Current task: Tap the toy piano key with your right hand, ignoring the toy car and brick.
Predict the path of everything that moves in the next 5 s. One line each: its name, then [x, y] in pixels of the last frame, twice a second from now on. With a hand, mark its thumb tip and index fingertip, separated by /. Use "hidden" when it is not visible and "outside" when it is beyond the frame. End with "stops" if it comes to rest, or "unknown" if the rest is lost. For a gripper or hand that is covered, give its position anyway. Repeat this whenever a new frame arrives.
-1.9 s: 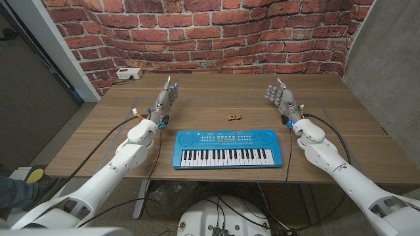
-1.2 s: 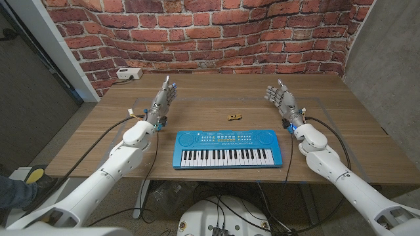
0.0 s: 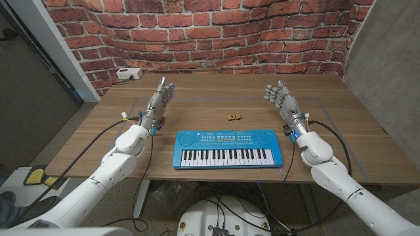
left hand: [163, 78]/[172, 85] [165, 77]/[173, 83] [166, 76]/[173, 82] [167, 76]/[173, 81] [164, 76]/[171, 81] [165, 78]/[171, 82] [166, 79]/[171, 82] [167, 80]/[171, 81] [167, 77]/[172, 79] stops
right hand: [280, 81]/[268, 86] [282, 83]/[269, 87] [286, 85]/[272, 88] [289, 90]/[275, 91] [286, 99]/[273, 98] [280, 109]/[273, 105] [275, 119]/[272, 111] [272, 128]/[272, 117] [274, 133]/[274, 123] [277, 141]/[280, 127] [269, 155]/[277, 134]

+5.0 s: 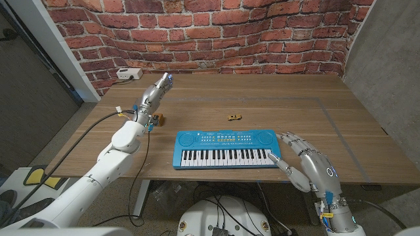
right hand: [269, 155]/[277, 134] [263, 167]/[272, 140] [262, 171]/[270, 142] [263, 177]/[267, 148] [266, 178]/[265, 152] [266, 179]/[264, 157] [266, 180]/[263, 161] stops

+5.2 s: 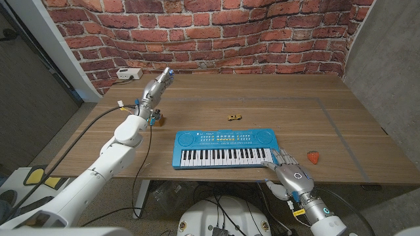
right hand: [266, 180]/[262, 163] [266, 180]/[262, 163] [267, 180]/[262, 163] [268, 175]/[265, 158] [269, 171]/[267, 153] [270, 167]/[269, 147] [268, 156]/[270, 139] [267, 142]/[269, 129] [267, 129]/[269, 117] [270, 118]/[270, 108] [274, 106]/[273, 99]

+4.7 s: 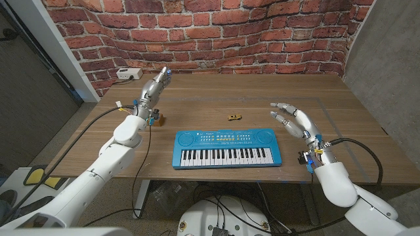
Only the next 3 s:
left hand: [165, 68]/[169, 71] [168, 69]/[172, 72] [170, 69]/[174, 73] [171, 70]/[175, 74] stops
right hand: [272, 113]/[271, 104] [275, 102]/[274, 96] [277, 93]/[276, 88] [278, 86]/[274, 85] [277, 80]/[271, 82] [275, 79]/[267, 81] [274, 79]/[266, 81]

